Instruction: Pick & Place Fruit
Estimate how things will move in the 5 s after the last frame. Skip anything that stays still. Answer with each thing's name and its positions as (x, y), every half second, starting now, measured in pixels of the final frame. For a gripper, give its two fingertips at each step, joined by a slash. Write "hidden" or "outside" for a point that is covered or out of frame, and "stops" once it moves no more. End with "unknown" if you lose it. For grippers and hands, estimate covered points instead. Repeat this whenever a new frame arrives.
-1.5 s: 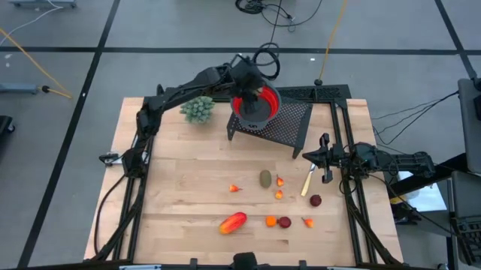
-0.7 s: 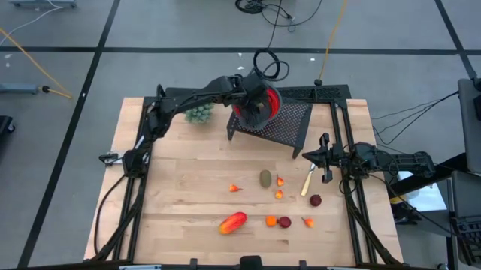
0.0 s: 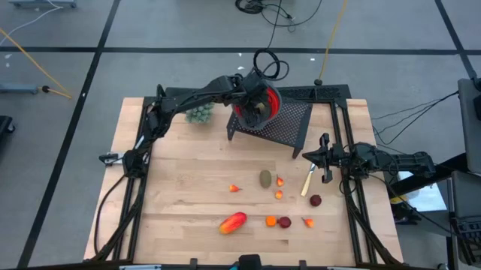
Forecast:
robot's left gripper: (254, 98)/(257, 110) (246, 85)/(252, 97) (245, 103)/(249, 110) (236, 128)/(236, 128) (232, 134)/(232, 134) (232, 153)/(232, 153) (215, 163)/(215, 164) (198, 163)/(198, 164) (185, 160)/(185, 161) (179, 160)/(179, 160) (178, 161)/(178, 161)
robot's right gripper: (301, 157)/(301, 157) (301, 157)/(301, 157) (301, 157)/(301, 157) (301, 157)/(301, 157) (301, 157)/(301, 157) (301, 157)/(301, 157) (301, 157)/(301, 157) (304, 153)/(304, 153) (318, 144)/(318, 144) (303, 143)/(303, 143) (273, 156)/(273, 156)

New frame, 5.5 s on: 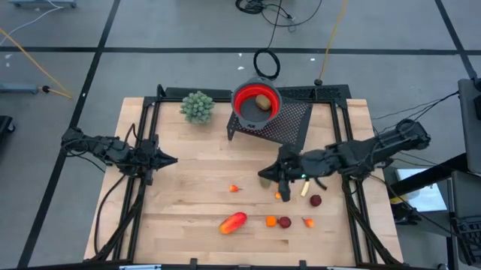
robot's right gripper: (259, 173)/(259, 173) (258, 182)/(258, 182) (267, 179)/(267, 179) (262, 177)/(262, 177) (262, 177)/(263, 176) (259, 177)/(265, 173) (259, 177)/(269, 173) (260, 181)/(269, 179) (261, 186)/(270, 184) stops

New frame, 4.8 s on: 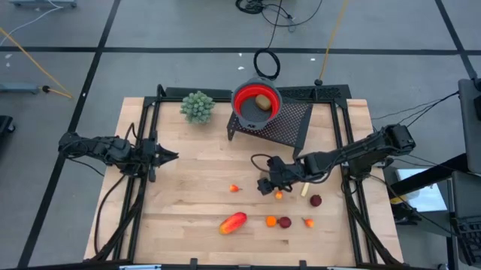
robot's right gripper: (258, 188)/(267, 184) (258, 184)/(270, 179) (258, 178)/(273, 172) (258, 180)/(271, 172) (257, 179)/(271, 171) (256, 182)/(270, 174) (258, 181)/(270, 174) (249, 187)/(257, 182) (235, 184)/(238, 177) (235, 178)/(233, 168) (253, 185)/(244, 171)

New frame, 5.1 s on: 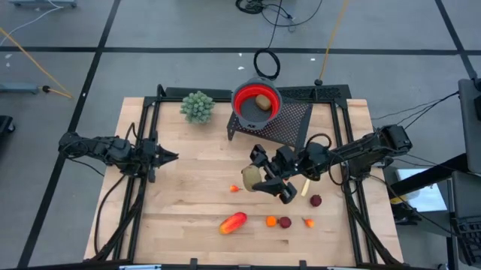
greenish-brown kiwi: (252, 178) (243, 176) (238, 167) (248, 148) (259, 129) (262, 122) (263, 117) (260, 111) (250, 101) (246, 94) (251, 84)
robot's right gripper: (254, 185)/(244, 171) (242, 185)/(237, 170) (234, 174)/(234, 158) (236, 150)/(242, 137) (255, 127)/(265, 119) (256, 124)/(267, 116) (260, 116)/(271, 112) (254, 110)/(260, 108) (245, 99)/(246, 97) (244, 91)/(245, 90) (245, 84)/(250, 80)

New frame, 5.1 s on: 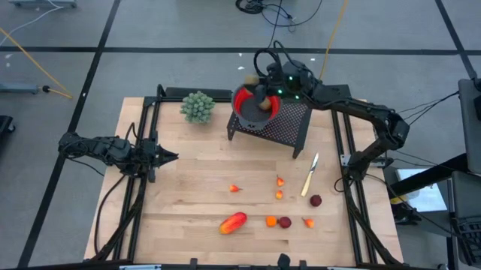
greenish-brown kiwi: (252, 83) (253, 92) (253, 95) (251, 96) (252, 97) (253, 98) (253, 98) (250, 103) stops
robot's right gripper: (246, 85)/(252, 80) (247, 95)/(253, 88) (247, 100)/(253, 91) (247, 100)/(252, 91) (247, 103)/(253, 94) (247, 103)/(252, 94) (247, 103)/(253, 94) (246, 105)/(253, 92) (247, 105)/(251, 98) (250, 112)/(250, 111) (261, 130)/(261, 130)

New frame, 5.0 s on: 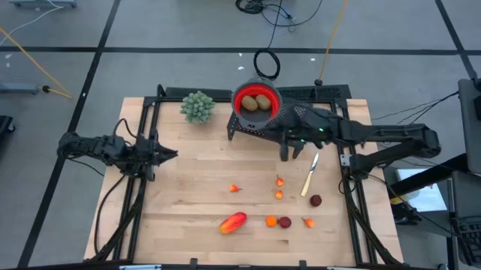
robot's left gripper: (178, 153)/(178, 155) (187, 155)/(187, 156) (209, 157)/(209, 159) (225, 174)/(226, 176) (240, 207)/(240, 208) (235, 222)/(236, 223) (232, 226)/(233, 228) (230, 220)/(237, 227) (230, 215)/(239, 229) (228, 217)/(236, 233) (225, 218)/(232, 234)
robot's right gripper: (261, 130)/(261, 130) (289, 139)/(289, 139) (311, 143)/(311, 143) (317, 148)/(317, 148) stops

